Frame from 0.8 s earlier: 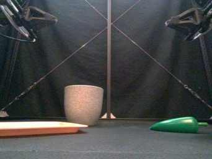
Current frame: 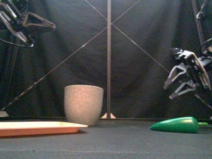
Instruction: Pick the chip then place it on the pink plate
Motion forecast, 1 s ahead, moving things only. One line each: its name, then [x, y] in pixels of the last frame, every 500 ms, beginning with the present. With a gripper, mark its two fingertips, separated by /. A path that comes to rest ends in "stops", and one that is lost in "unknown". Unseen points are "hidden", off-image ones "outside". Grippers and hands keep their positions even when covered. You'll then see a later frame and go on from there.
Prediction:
left gripper: [55, 26]/[55, 28] [54, 32]/[54, 34] [54, 32]/[54, 34]
right gripper: [165, 88]/[171, 98] [171, 109]/[180, 120] [167, 118]/[179, 124]

